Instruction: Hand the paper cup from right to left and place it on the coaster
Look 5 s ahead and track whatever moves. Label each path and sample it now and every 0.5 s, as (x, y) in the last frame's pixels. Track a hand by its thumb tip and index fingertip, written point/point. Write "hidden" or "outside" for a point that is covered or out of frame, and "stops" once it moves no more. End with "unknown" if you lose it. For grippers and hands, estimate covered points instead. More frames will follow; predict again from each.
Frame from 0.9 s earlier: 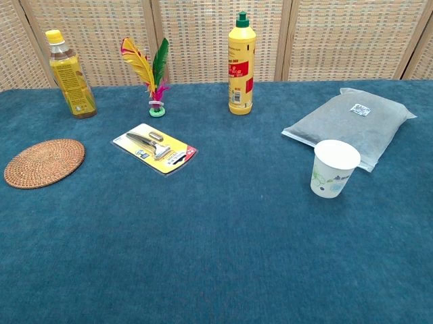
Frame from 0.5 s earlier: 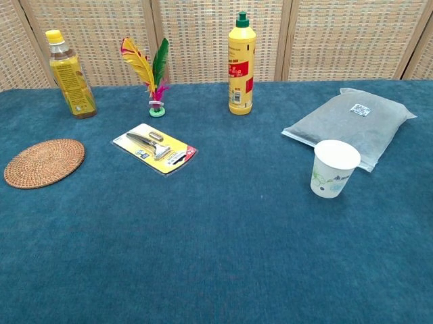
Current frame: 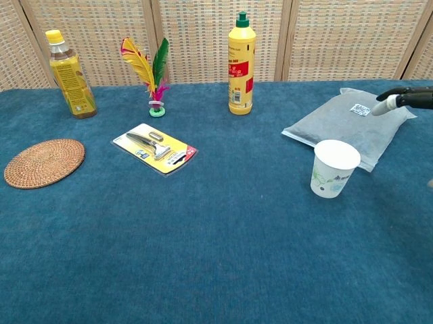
white printed paper cup: (334, 168) (334, 168) (325, 167) (277, 160) (197, 156) (165, 170) (165, 170) (165, 170) (165, 170) (165, 170) (149, 168)
right robot hand: (429, 184)/(373, 113) (377, 185)/(334, 128) (338, 184)/(306, 142) (284, 174)/(256, 137) (203, 168)/(179, 136) (185, 173)/(161, 135) (263, 131)/(221, 69) (415, 131)/(369, 49) outside outside outside
left robot hand: outside outside outside outside outside outside outside (0, 138)/(11, 70) (99, 177)/(152, 112) (139, 182)/(177, 139) (144, 180)/(167, 149)

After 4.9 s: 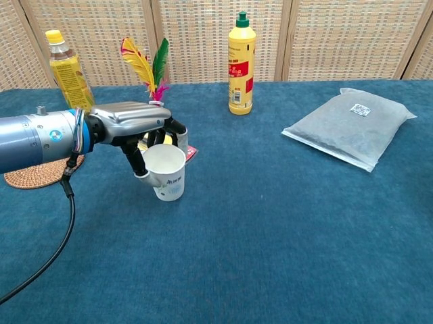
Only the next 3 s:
white printed paper cup: (166, 171) (82, 153) (16, 139) (24, 143) (30, 142) stops
left robot hand: (160, 184)/(184, 153) (77, 164)/(99, 135) (10, 149)/(32, 121) (18, 152)/(38, 125) (15, 134)/(43, 83) outside outside

